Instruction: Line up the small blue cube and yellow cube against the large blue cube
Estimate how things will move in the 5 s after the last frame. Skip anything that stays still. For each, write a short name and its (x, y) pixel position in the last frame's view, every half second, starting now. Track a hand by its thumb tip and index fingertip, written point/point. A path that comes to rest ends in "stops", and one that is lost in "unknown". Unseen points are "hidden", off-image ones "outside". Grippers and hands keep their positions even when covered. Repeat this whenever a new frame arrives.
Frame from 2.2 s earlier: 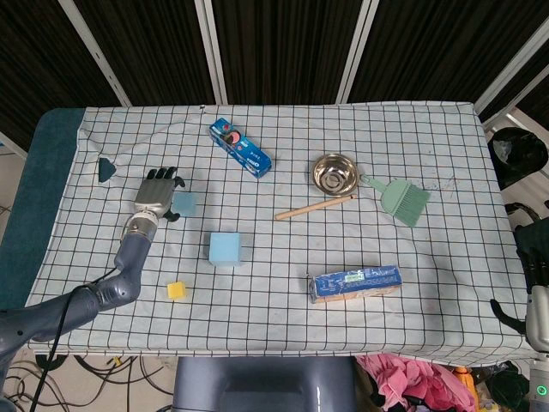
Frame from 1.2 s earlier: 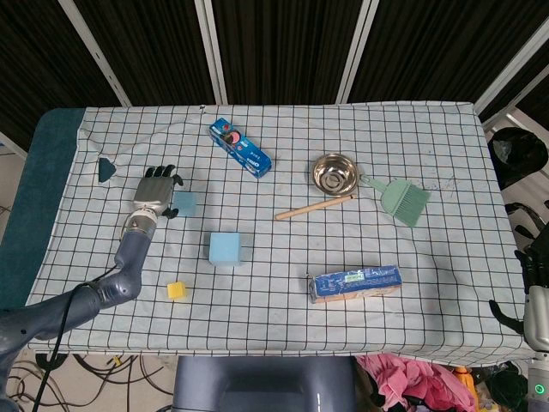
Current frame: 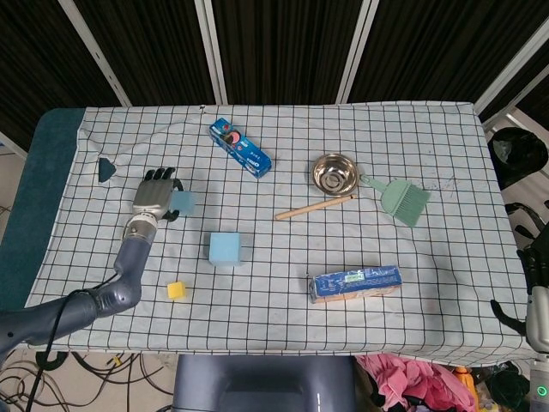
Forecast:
small blue cube: (181, 203) (158, 235) (180, 246) (199, 247) (205, 246) stops
left robot hand: (178, 212)/(181, 190) (153, 245)/(157, 222) (174, 256)/(179, 234) (194, 258)/(200, 235) (201, 257)/(206, 234) (207, 261)/(212, 230) (197, 263)/(201, 217) (174, 285)/(180, 241) (149, 312)/(157, 276) (166, 307)/(172, 275) (177, 300)/(183, 273)

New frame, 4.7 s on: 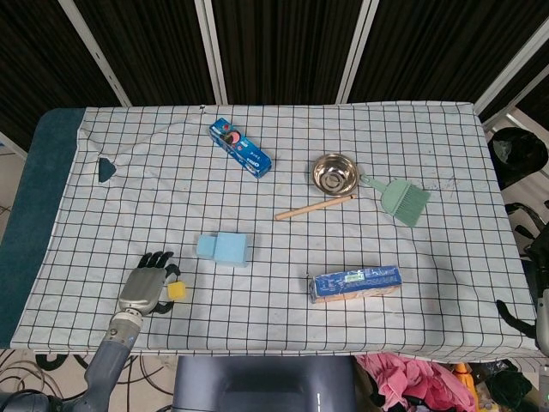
yellow cube: (177, 290) (177, 289) (175, 285) (173, 282) (173, 282) (171, 265) (172, 231) (183, 235) (188, 240) (190, 243) (192, 244)
left robot hand: (172, 303)/(178, 274) (179, 298)/(185, 273) (175, 294)/(180, 272) (173, 292)/(178, 272) (172, 291)/(177, 273) (169, 274)/(173, 257) (171, 240)/(174, 223) (182, 243)/(184, 227) (187, 248)/(189, 232) (191, 250)/(193, 235) (193, 252)/(196, 237)

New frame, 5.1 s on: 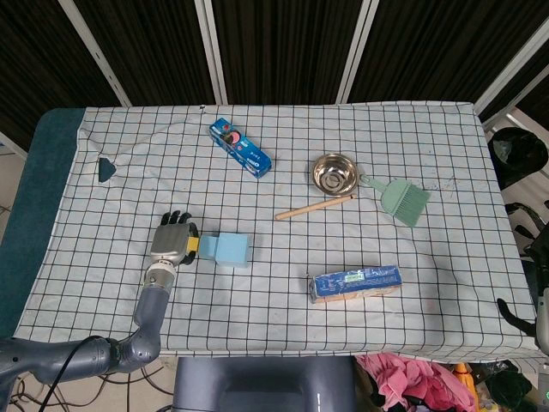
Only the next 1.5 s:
left robot hand: (193, 252)/(196, 237) (196, 254)/(198, 237) (196, 259)/(199, 220) (149, 251)/(150, 203)

